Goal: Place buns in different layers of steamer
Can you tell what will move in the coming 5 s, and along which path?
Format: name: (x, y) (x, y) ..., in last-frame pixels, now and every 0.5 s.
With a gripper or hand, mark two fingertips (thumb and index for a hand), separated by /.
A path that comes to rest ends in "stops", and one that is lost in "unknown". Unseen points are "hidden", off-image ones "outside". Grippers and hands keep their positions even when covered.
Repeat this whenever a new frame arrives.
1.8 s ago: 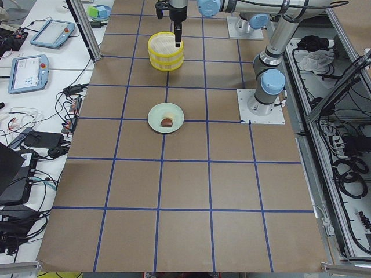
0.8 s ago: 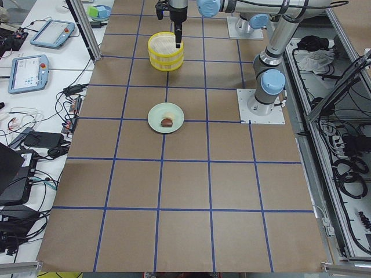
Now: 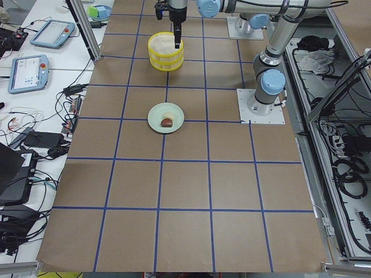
yellow steamer layer: (166, 47) (166, 47) (166, 47) (166, 47) (166, 47) (166, 46) (168, 42) (169, 38) (173, 28) (178, 17) (182, 6)
human hand: outside outside outside (33, 11)/(37, 14) (33, 11)/(37, 14) (34, 11)/(38, 14) (36, 10)/(41, 12) (39, 8)/(44, 10) (44, 8)/(49, 10) (50, 7)/(55, 10) (56, 7)/(61, 9)
robot's left gripper: (177, 49)/(177, 38) (175, 58)/(174, 47) (173, 76)/(171, 64) (167, 93)/(168, 80) (167, 104)/(168, 90) (165, 110)/(167, 98) (163, 116)/(165, 105) (163, 119)/(165, 108) stops
robot's right gripper: outside outside outside (183, 10)/(183, 2) (171, 28)/(172, 20) (169, 37)/(170, 31) (170, 37)/(170, 36) (170, 32)/(170, 31) (176, 9)/(176, 8) outside outside

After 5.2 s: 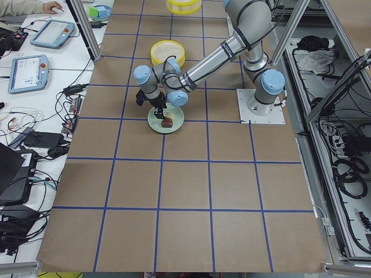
white bun: (169, 116) (167, 112) (165, 108) (160, 87) (155, 63) (158, 60) (161, 57) stops
robot's left gripper: (164, 119)/(166, 109) (166, 118)/(166, 114) (162, 110)/(162, 109) (154, 89)/(154, 88) (153, 62)/(153, 61) (156, 47)/(156, 46) (159, 45)/(159, 44) (163, 48)/(162, 44) (161, 52)/(159, 39) (151, 63)/(150, 50) (146, 86)/(149, 73)

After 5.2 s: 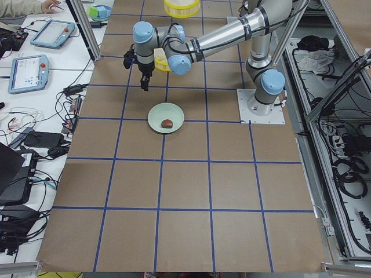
yellow steamer layer: (182, 4) (175, 22) (168, 40) (167, 45) stops
brown bun: (167, 123) (167, 123) (167, 123) (167, 123) (167, 123) (166, 121) (163, 114) (160, 99) (159, 82) (160, 63) (162, 43)
human hand: (56, 5)/(61, 3) (54, 8)/(59, 9) (53, 11)/(56, 14) (52, 12)/(56, 15) (52, 12)/(56, 15) (52, 12)/(56, 15) (52, 12)/(56, 15) (52, 12)/(56, 15) (53, 11)/(57, 13) (55, 9)/(59, 9) (57, 7)/(61, 6)
robot's left gripper: (148, 95)/(152, 82) (159, 114)/(164, 100) (162, 123)/(167, 109) (164, 128)/(168, 114) (165, 128)/(168, 119) (164, 123)/(165, 121) (161, 117)/(162, 115) (158, 103)/(158, 102) (155, 85)/(155, 84) (155, 66)/(156, 65) (160, 45)/(160, 43)
robot's right gripper: outside (169, 20)/(169, 19) (167, 32)/(167, 32) (168, 34)/(168, 33) (169, 36)/(169, 35) (168, 35)/(168, 35) (168, 35)/(168, 34) (169, 36)/(169, 35) (169, 36)/(169, 29) (174, 15)/(174, 6) (185, 1)/outside

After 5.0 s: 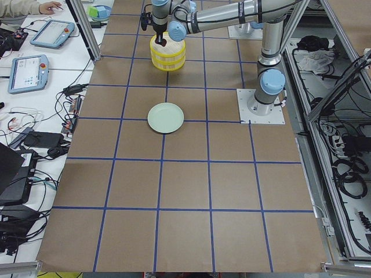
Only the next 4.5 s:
brown bun: (162, 42) (161, 45) (160, 48) stops
human hand: (57, 6)/(61, 5) (57, 6)/(61, 6) (57, 6)/(61, 6) (55, 6)/(59, 6) (52, 5)/(55, 5) (51, 6)/(54, 5) (51, 8)/(54, 8) (51, 9)/(54, 11) stops
robot's left gripper: (160, 43)/(160, 42) (163, 38)/(163, 37) (162, 42)/(163, 30) (161, 50)/(161, 37) (167, 51)/(167, 40) (176, 48)/(177, 38) (179, 44)/(180, 33) stops

